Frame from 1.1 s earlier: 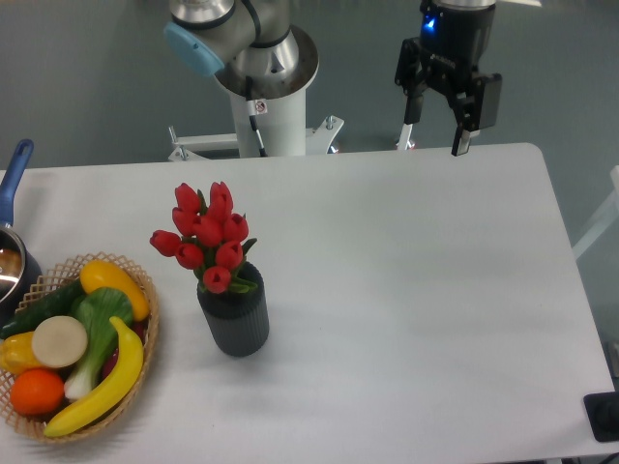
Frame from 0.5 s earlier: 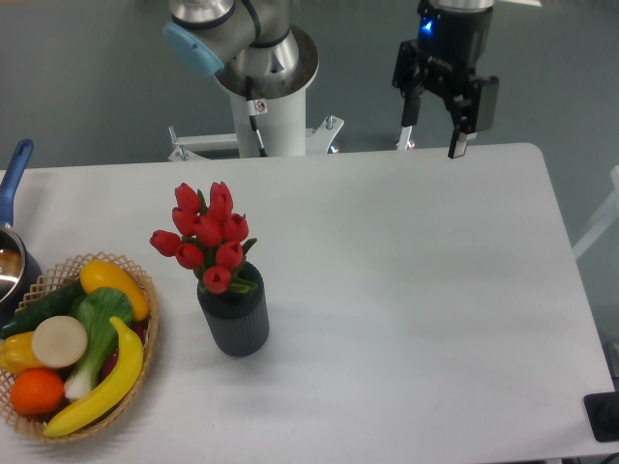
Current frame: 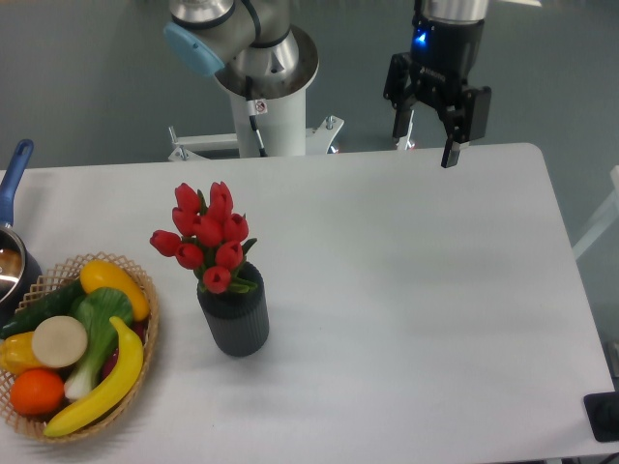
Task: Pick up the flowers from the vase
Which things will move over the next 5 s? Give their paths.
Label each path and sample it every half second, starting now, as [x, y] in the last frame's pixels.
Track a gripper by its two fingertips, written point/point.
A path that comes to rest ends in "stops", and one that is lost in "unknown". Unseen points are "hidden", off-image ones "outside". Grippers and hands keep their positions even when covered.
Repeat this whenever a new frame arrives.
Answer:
gripper: [448, 165]/[403, 137] [436, 172]/[387, 145] [407, 188]/[361, 163] [377, 209]/[333, 181] [323, 253]/[285, 216] [302, 256]/[264, 216] [298, 258]/[262, 218] [273, 272]/[239, 229] [256, 283]/[224, 239] [249, 282]/[218, 237] [239, 288]/[208, 241]

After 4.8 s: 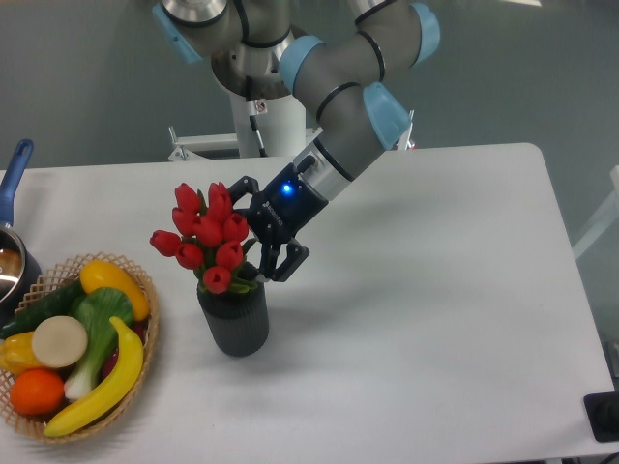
red tulip bouquet: [211, 247] [211, 248] [208, 253] [204, 252] [202, 252] [205, 249] [215, 241] [209, 223] [207, 202] [216, 179] [236, 157]
gripper: [243, 283]/[211, 237] [239, 290]/[208, 244] [235, 294]/[205, 248] [223, 288]/[207, 261] [219, 284]/[207, 265] [218, 282]/[204, 263] [232, 274]/[215, 254] [223, 258]/[205, 237] [217, 240]/[198, 219] [220, 217]/[199, 196] [231, 203]/[209, 180]

